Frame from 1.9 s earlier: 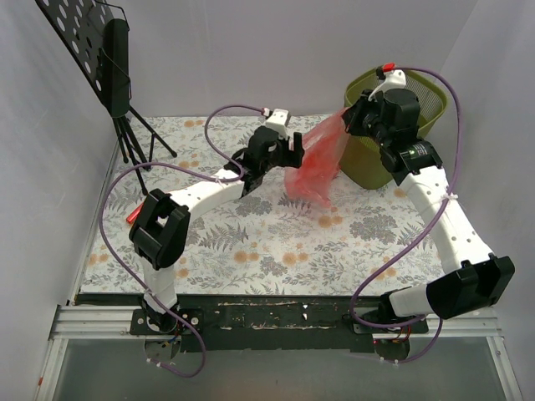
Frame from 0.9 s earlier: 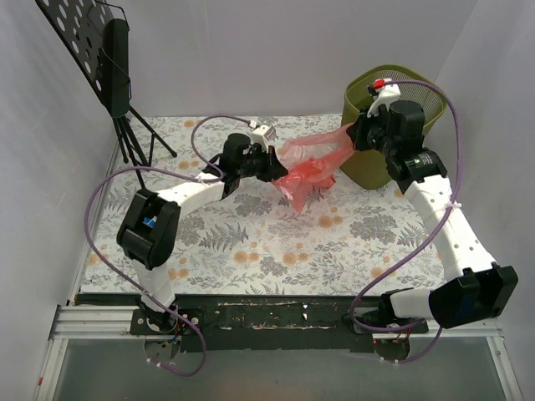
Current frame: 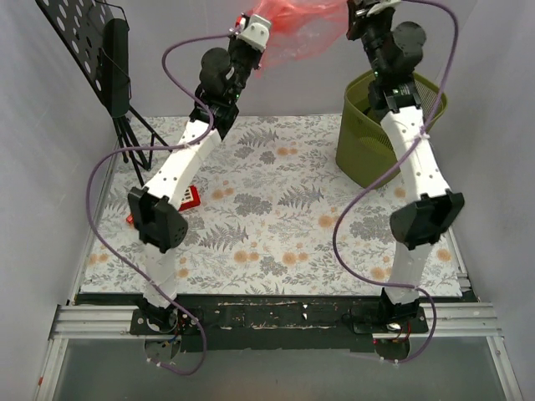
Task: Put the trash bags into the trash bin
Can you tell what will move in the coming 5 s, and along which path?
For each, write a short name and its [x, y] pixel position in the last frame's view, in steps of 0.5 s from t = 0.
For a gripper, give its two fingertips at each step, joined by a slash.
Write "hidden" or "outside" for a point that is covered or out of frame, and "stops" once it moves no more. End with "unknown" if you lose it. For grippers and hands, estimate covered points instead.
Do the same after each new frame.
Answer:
red plastic trash bag: [298, 23] [286, 236] [297, 161] [288, 166] [294, 58] [294, 148] [292, 213] [299, 180] [296, 168] [293, 173] [299, 177]
robot's left gripper: [260, 26]/[262, 27] [248, 256]/[248, 257] [242, 137]/[244, 138] [255, 160]/[256, 161] [261, 43]/[263, 44] [281, 212]/[282, 214] [256, 193]/[257, 195] [255, 155]/[274, 180] [279, 148]/[295, 164] [287, 151]/[291, 160] [295, 157]/[296, 160]
robot's right gripper: outside [329, 233]/[329, 233] [353, 122]/[353, 122] [312, 152]/[312, 152] [325, 12]/[325, 12] [325, 237]/[325, 237] [324, 187]/[324, 187] [307, 127]/[307, 127] [299, 124]/[299, 124] [304, 128]/[304, 128] [304, 135]/[304, 135]

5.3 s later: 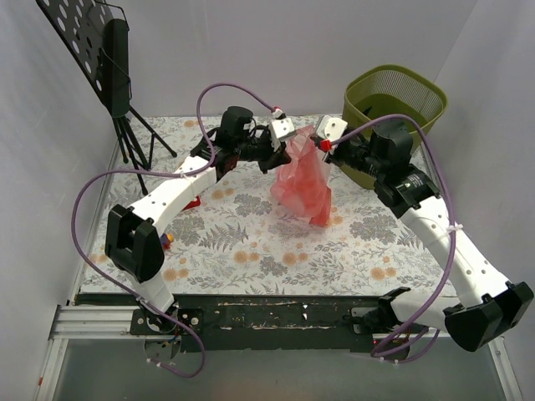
red plastic trash bag: [303, 180] [281, 169] [262, 157] [244, 138] [242, 121] [242, 128] [235, 135] [231, 133] [236, 132] [265, 151] [280, 162]
robot's left gripper: [290, 159]/[291, 161] [261, 152]/[262, 153] [251, 138]/[252, 138] [229, 113]/[231, 112] [231, 103]/[232, 103] [234, 106]/[236, 105] [236, 107]/[237, 106] [239, 107]/[241, 106] [244, 107]/[246, 106] [219, 147]/[221, 147] [219, 147]/[221, 147]
robot's right gripper: [312, 135]/[312, 135] [313, 106]/[322, 98] [316, 118]/[333, 103] [272, 165]/[276, 157] [256, 129]/[263, 124] [270, 137]/[280, 130] [239, 135]/[255, 131] [244, 132]/[260, 132] [250, 129]/[256, 129] [305, 146]/[305, 146] [318, 157]/[318, 157]

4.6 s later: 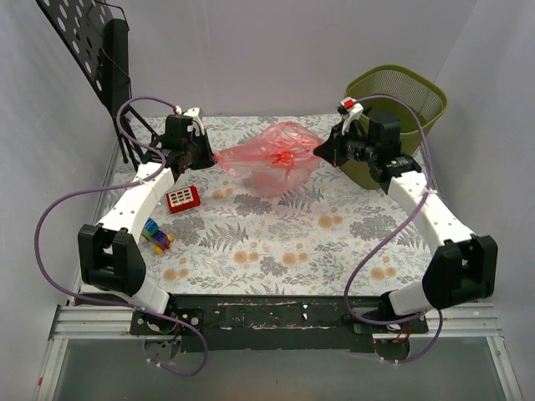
red plastic trash bag: [274, 157] [282, 164] [279, 167] [270, 187] [243, 210] [221, 225] [219, 224] [219, 225] [224, 217] [261, 159] [271, 57]
robot's left gripper: [215, 160]/[217, 160] [213, 142]/[215, 142] [230, 138]/[232, 138] [214, 155]/[215, 157] [210, 165]/[211, 166] [209, 182]/[211, 184] [203, 181]/[205, 182] [202, 183]/[203, 184] [200, 184]/[202, 185] [214, 163]/[215, 163] [210, 16]/[212, 17]
robot's right gripper: [313, 150]/[313, 150] [332, 155]/[332, 155] [309, 171]/[316, 165] [308, 169]/[316, 160] [270, 207]/[276, 195] [227, 232]/[232, 218] [258, 214]/[261, 199] [252, 235]/[252, 220] [260, 221]/[260, 221] [306, 156]/[306, 156] [334, 11]/[334, 11]

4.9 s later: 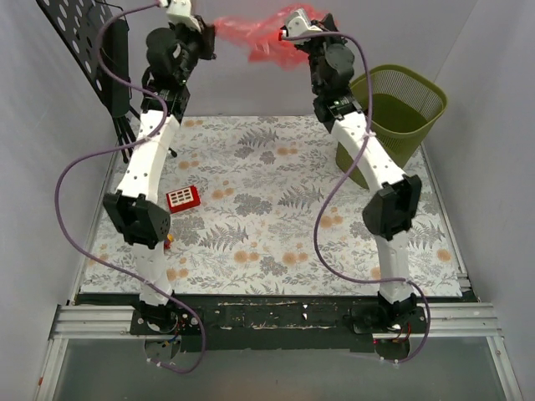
red plastic trash bag: [269, 35] [283, 194] [279, 184] [275, 146] [279, 159] [284, 209] [285, 232] [281, 198] [287, 201] [293, 205] [298, 212]
robot's left gripper: [215, 26]/[217, 26] [248, 237]/[249, 239] [230, 128]/[232, 130] [233, 175]/[235, 176] [240, 19]/[243, 20] [248, 241]/[248, 243] [253, 207]/[254, 208] [241, 197]/[242, 198] [249, 228]/[251, 228] [247, 82]/[249, 82] [281, 153]/[282, 155]
robot's right gripper: [327, 16]/[327, 16] [322, 216]/[322, 216] [323, 123]/[323, 123] [334, 176]/[334, 176] [324, 25]/[324, 25] [325, 254]/[325, 254] [309, 202]/[309, 202] [306, 175]/[306, 175] [317, 213]/[317, 213] [322, 59]/[322, 59] [302, 154]/[302, 154]

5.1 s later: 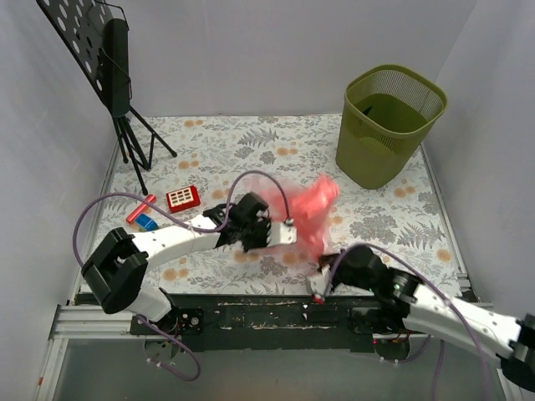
red plastic trash bag: [299, 214] [297, 199] [287, 95] [287, 126] [288, 225] [295, 122] [295, 101] [289, 142] [284, 184] [275, 210] [264, 223]
robot's left gripper: [264, 240]/[264, 242] [254, 210]/[255, 212] [235, 48]/[237, 49] [263, 215]/[263, 217] [254, 211]/[255, 213] [246, 64]/[249, 66] outside [242, 184]/[244, 185] [245, 178]/[246, 179] [224, 205]/[226, 206] [219, 211]/[221, 212]
robot's right gripper: [316, 254]/[316, 254] [321, 225]/[321, 225] [334, 70]/[334, 70] [320, 236]/[320, 236] [322, 212]/[322, 212] [309, 92]/[309, 92] outside [327, 170]/[327, 170] [319, 154]/[319, 154] [291, 196]/[305, 177] [298, 226]/[307, 208]

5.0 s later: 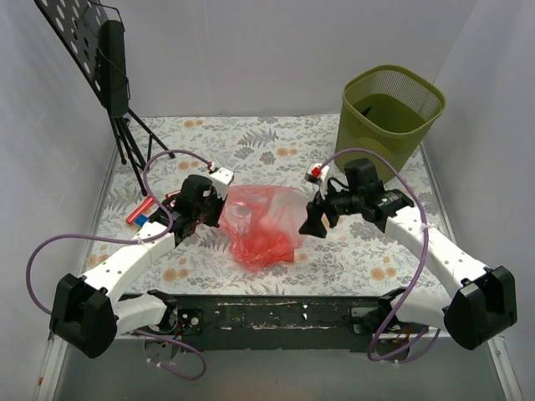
red plastic trash bag: [263, 224] [262, 224] [262, 224] [268, 221] [275, 218] [279, 223] [280, 238] [283, 241] [280, 220] [244, 121] [243, 94]
green mesh trash bin: [387, 126] [387, 126] [387, 126] [387, 126] [387, 126] [387, 126] [387, 126] [387, 126] [382, 126] [336, 152] [287, 176]
robot's left gripper: [219, 211]/[221, 212] [217, 209]/[219, 210] [216, 209]/[218, 210] [227, 100]/[228, 101] [239, 55]/[242, 57] [235, 241]/[235, 243] [242, 216]/[242, 218] [246, 206]/[247, 208] [255, 165]/[256, 167] outside outside
robot's right gripper: [299, 230]/[307, 212] [295, 234]/[304, 219] [297, 220]/[297, 219] [310, 81]/[310, 81] [295, 58]/[295, 58] [324, 242]/[324, 242] [308, 194]/[313, 167] [348, 103]/[364, 89] [357, 128]/[357, 128] [326, 162]/[326, 162] [303, 181]/[308, 161]

